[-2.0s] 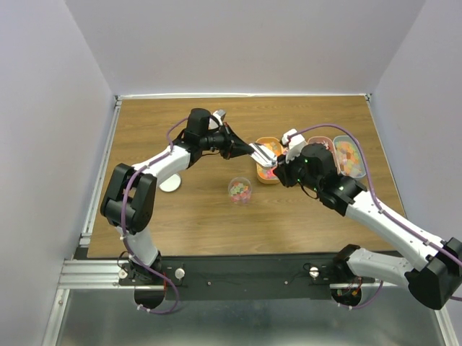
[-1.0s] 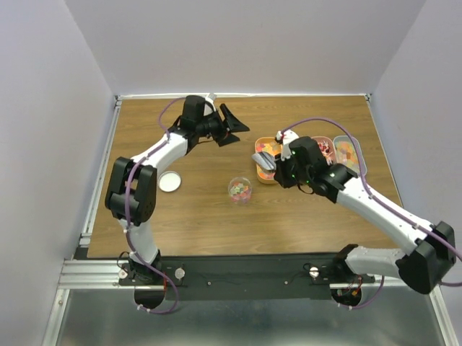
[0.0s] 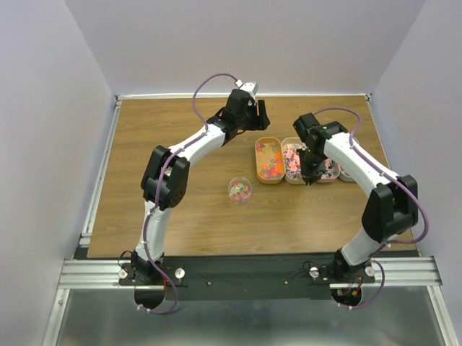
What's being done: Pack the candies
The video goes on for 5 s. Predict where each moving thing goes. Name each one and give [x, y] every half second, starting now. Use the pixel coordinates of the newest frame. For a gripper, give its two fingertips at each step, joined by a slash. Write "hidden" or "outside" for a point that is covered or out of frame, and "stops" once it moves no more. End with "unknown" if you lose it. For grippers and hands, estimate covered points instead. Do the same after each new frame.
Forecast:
metal scoop: [307, 162] [306, 163] [305, 164] [303, 163] [299, 162] [297, 162] [296, 160] [296, 158] [297, 155] [288, 156] [263, 178]
robot's left gripper: [254, 121]/[268, 121] [276, 124]/[286, 126] [283, 137]/[291, 138] [283, 137]/[291, 138] [283, 137]/[291, 138] [282, 137]/[290, 138] [283, 138]/[291, 139] [284, 137]/[294, 137] [278, 106]/[290, 105] [240, 109]/[255, 109] [193, 131]/[212, 130]
robot's right gripper: [308, 184]/[309, 184] [307, 185]/[308, 184] [307, 187]/[308, 187] [304, 183]/[305, 182] [300, 180]/[301, 180] [298, 184]/[299, 184] [296, 180]/[297, 180] [296, 174]/[297, 174] [298, 175]/[299, 175] [292, 176]/[293, 176] [272, 197]/[273, 196]

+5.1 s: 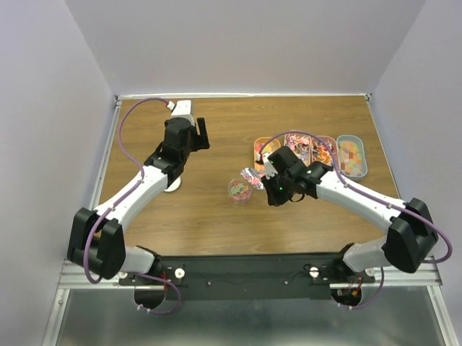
metal scoop: [258, 182] [254, 190] [250, 194] [249, 195] [251, 194] [258, 185] [281, 163] [270, 168] [253, 191] [250, 201] [253, 200]
robot's left gripper: [186, 134]/[205, 133] [173, 138]/[192, 136] [172, 137]/[192, 136] [172, 137]/[192, 135] [172, 137]/[192, 135] [173, 136]/[193, 135] [189, 132]/[208, 132] [192, 130]/[211, 131] [180, 130]/[200, 129] [177, 135]/[197, 135] [177, 136]/[197, 135]
robot's right gripper: [270, 202]/[270, 201] [264, 210]/[265, 209] [265, 213]/[266, 212] [259, 209]/[260, 208] [262, 217]/[263, 216] [271, 204]/[272, 204] [296, 184]/[297, 183] [286, 188]/[287, 187] [268, 210]/[268, 210] [264, 221]/[265, 220] [266, 220]/[267, 220]

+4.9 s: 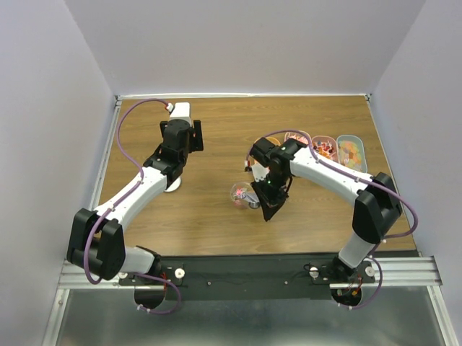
metal scoop: [253, 201] [255, 197] [269, 171] [297, 158] [294, 161] [295, 159] [296, 156] [298, 156] [300, 154] [302, 150] [302, 148]
robot's left gripper: [177, 136]/[197, 135] [177, 135]/[197, 135] [180, 136]/[200, 136] [191, 138]/[210, 139] [195, 140]/[213, 142] stops
robot's right gripper: [266, 220]/[267, 219] [266, 215]/[267, 215] [279, 191]/[280, 190] [302, 178]/[303, 178] [299, 184]/[300, 184] [299, 177]/[300, 177] [300, 179]/[301, 179] [301, 179]/[302, 179] [302, 175]/[302, 175] [304, 169]/[305, 169] [305, 173]/[306, 173]

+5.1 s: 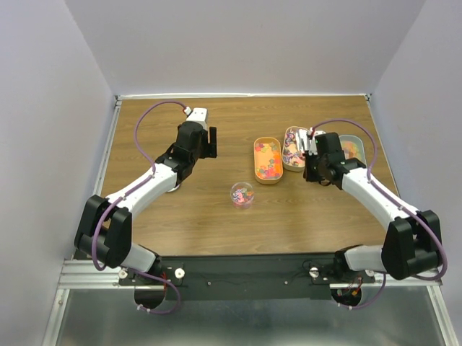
metal scoop: [302, 148] [279, 167] [263, 188] [252, 203] [252, 199] [253, 204] [253, 202] stops
robot's right gripper: [304, 176]/[305, 176] [279, 195]/[280, 195] [269, 219]/[270, 218] [267, 227]/[268, 227] [264, 220]/[265, 220] [267, 231]/[267, 231] [263, 225]/[264, 225] [260, 226]/[261, 226] [262, 223]/[263, 224] stops

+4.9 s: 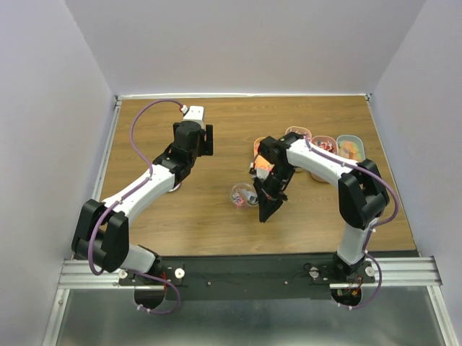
metal scoop: [253, 199] [249, 202] [251, 189] [260, 166] [266, 154] [264, 155] [265, 157] [269, 157] stops
robot's left gripper: [189, 139]/[208, 140] [189, 139]/[208, 140] [190, 139]/[209, 140] [208, 132]/[226, 134] [232, 133]/[246, 134] [243, 133]/[254, 135] [252, 136]/[254, 136] [258, 136]/[258, 136] [258, 139]/[258, 139] [256, 142]/[256, 142] [256, 144]/[256, 144]
robot's right gripper: [261, 221]/[262, 221] [260, 229]/[261, 229] [263, 220]/[264, 220] [272, 193]/[273, 193] [277, 180]/[278, 180] [276, 179]/[277, 178] [275, 178]/[276, 177] [280, 174]/[281, 173] [278, 171]/[280, 169] [278, 169]/[283, 166] [279, 169]/[284, 167]

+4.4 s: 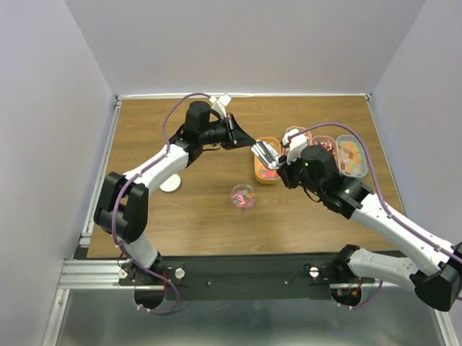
metal scoop: [271, 160] [272, 159] [272, 157] [273, 156] [289, 157] [316, 158] [322, 160] stops
robot's left gripper: [256, 142]/[256, 142] [256, 143]/[256, 143] [256, 145]/[256, 145] [254, 145]/[256, 144] [215, 123]/[230, 119] [190, 146]/[208, 145] [195, 144]/[214, 145] stops
robot's right gripper: [278, 169]/[282, 167] [279, 169]/[283, 167] [280, 169]/[283, 167] [279, 169]/[280, 169] [282, 158]/[283, 158] [318, 165]/[319, 165] [329, 169]/[330, 169] [327, 173]/[327, 173] [323, 177]/[324, 177] [321, 172]/[322, 172] [321, 176]/[322, 176]

